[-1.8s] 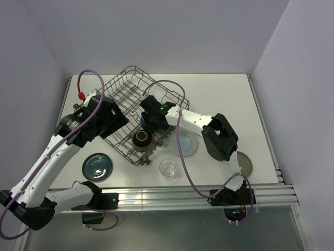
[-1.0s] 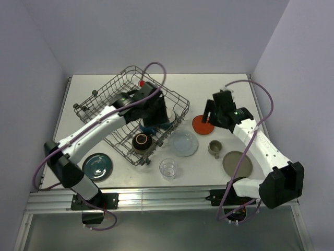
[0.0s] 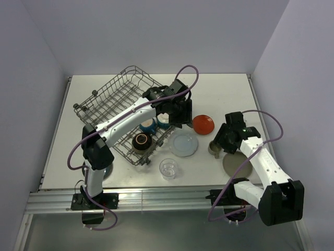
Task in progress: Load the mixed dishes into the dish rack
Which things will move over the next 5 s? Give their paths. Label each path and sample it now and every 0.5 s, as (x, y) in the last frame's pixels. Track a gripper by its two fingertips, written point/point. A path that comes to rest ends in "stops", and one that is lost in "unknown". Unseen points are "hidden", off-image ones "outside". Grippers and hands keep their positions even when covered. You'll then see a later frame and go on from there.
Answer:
small olive mug: (215, 148) (213, 148) (204, 135) (189, 126) (184, 123) (179, 120) (163, 110) (162, 103) (159, 101) (157, 99) (151, 96)
robot's left gripper: (182, 127)/(193, 126) (178, 124)/(188, 124) (176, 123)/(186, 123) (175, 123)/(185, 122) (175, 124)/(182, 123) (176, 124)/(177, 124) (158, 113)/(159, 113) (161, 104)/(161, 104) (155, 101)/(155, 101) (154, 100)/(154, 100) (131, 108)/(146, 104)
robot's right gripper: (214, 144)/(225, 150) (217, 150)/(221, 153) (211, 138)/(211, 138) (194, 126)/(194, 126) (193, 124)/(193, 124) (186, 122)/(189, 122) (168, 120)/(179, 126) (163, 104)/(162, 115) (167, 102)/(165, 110) (162, 104)/(161, 106) (156, 102)/(156, 104)

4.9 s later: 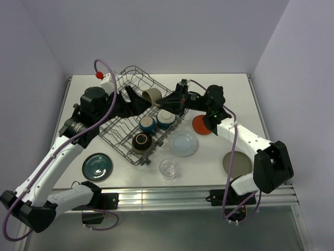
small olive mug: (152, 97) (142, 93) (131, 127) (121, 134) (123, 140) (124, 145) stops
clear drinking glass: (169, 169) (169, 169) (169, 169) (169, 169) (169, 169) (169, 169) (169, 169) (169, 169) (169, 169) (169, 169) (167, 141)
robot's left gripper: (136, 105)/(150, 103) (94, 125)/(112, 113) (76, 120)/(91, 104) (77, 120)/(92, 104) (78, 120)/(92, 105) (81, 121)/(97, 106) (98, 117)/(109, 107) (118, 126)/(129, 118) (121, 125)/(132, 117) (123, 123)/(135, 116) (144, 110)/(155, 104)
robot's right gripper: (157, 102)/(157, 104) (144, 100)/(145, 101) (135, 134)/(137, 133) (126, 140)/(128, 139) (127, 145)/(129, 144) (122, 150)/(135, 143) (140, 115)/(155, 112) (171, 150)/(183, 147) (172, 163)/(182, 159) (176, 166)/(177, 166) (177, 139)/(177, 139)

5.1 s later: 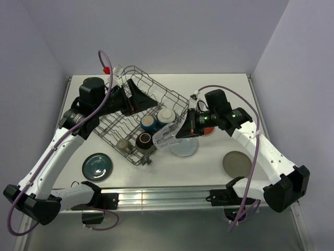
clear drinking glass: (167, 136) (160, 117) (160, 106) (162, 99) (145, 86) (122, 88) (106, 94) (104, 100) (104, 103) stops
robot's left gripper: (146, 107)/(157, 102) (149, 107)/(156, 107) (152, 108)/(158, 109) (155, 103)/(159, 103) (138, 91)/(147, 87) (115, 91)/(126, 84) (102, 99)/(112, 91) (100, 106)/(110, 98) (98, 110)/(110, 100) (98, 105)/(110, 93) (117, 98)/(130, 85)
robot's right gripper: (177, 137)/(177, 137) (167, 123)/(167, 123) (164, 112)/(164, 112) (164, 107)/(164, 107) (172, 102)/(174, 117) (185, 124)/(199, 130) (198, 138)/(212, 146) (193, 135)/(204, 145) (204, 128)/(211, 140) (204, 124)/(209, 134) (208, 128)/(208, 128)

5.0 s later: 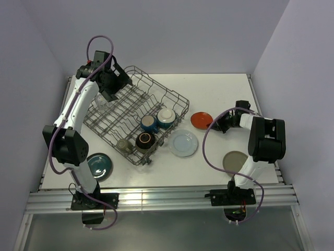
red saucer: (201, 120) (210, 114) (183, 77) (157, 80) (153, 88) (150, 93) (149, 97) stops
robot's left gripper: (118, 98)/(131, 85) (118, 97)/(132, 85) (106, 105)/(121, 93) (94, 124)/(110, 111) (92, 132)/(108, 120) (93, 133)/(109, 121) (93, 133)/(110, 121) (95, 133)/(112, 121) (103, 132)/(119, 121) (107, 133)/(122, 122) (106, 135)/(121, 123)
robot's right gripper: (208, 127)/(208, 127) (215, 121)/(215, 121) (195, 83)/(195, 83) (165, 81)/(165, 81) (159, 87)/(159, 87) (156, 93)/(156, 93) (155, 99)/(155, 99) (147, 102)/(161, 95) (187, 95)/(204, 99) (193, 150)/(205, 159) (188, 144)/(192, 151)

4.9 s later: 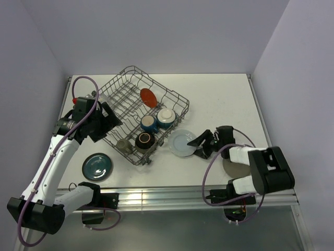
light blue plate: (183, 143) (199, 118) (203, 96) (156, 88) (144, 86) (142, 91) (140, 96) (139, 101) stops
robot's left gripper: (106, 134)/(121, 123) (106, 135)/(121, 123) (108, 133)/(123, 122) (108, 131)/(123, 120) (108, 132)/(123, 121) (108, 134)/(123, 123) (107, 135)/(122, 125) (106, 136)/(122, 126) (105, 138)/(121, 127) (87, 151)/(100, 138) (79, 158)/(94, 146)
robot's right gripper: (188, 144)/(193, 152) (193, 146)/(193, 146) (215, 96)/(215, 97) (162, 84)/(163, 84) (153, 86)/(153, 86) (150, 88)/(150, 88) (145, 96)/(145, 96) (146, 99)/(146, 99) (142, 108)/(151, 102) (151, 96)/(165, 90) (177, 113)/(192, 108)

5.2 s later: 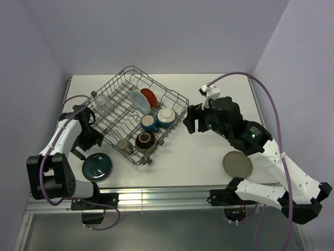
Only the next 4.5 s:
dark teal plate: (97, 167) (97, 167) (97, 167) (97, 167) (94, 170) (88, 170) (84, 157) (82, 156) (88, 154) (96, 151)
robot's left gripper: (85, 160)/(99, 146) (95, 171)/(101, 155) (93, 170)/(96, 153) (91, 170)/(92, 153) (89, 168)/(90, 158) (88, 162)/(88, 162) (87, 144)/(87, 144) (84, 142)/(84, 142) (89, 139)/(89, 139) (96, 137)/(96, 137)
robot's right gripper: (184, 120)/(199, 115) (193, 127)/(208, 120) (195, 129)/(210, 122) (195, 129)/(210, 122) (196, 129)/(212, 123) (192, 127)/(207, 120) (164, 133)/(175, 124) (134, 143)/(144, 132) (111, 155)/(118, 143) (100, 156)/(107, 145)

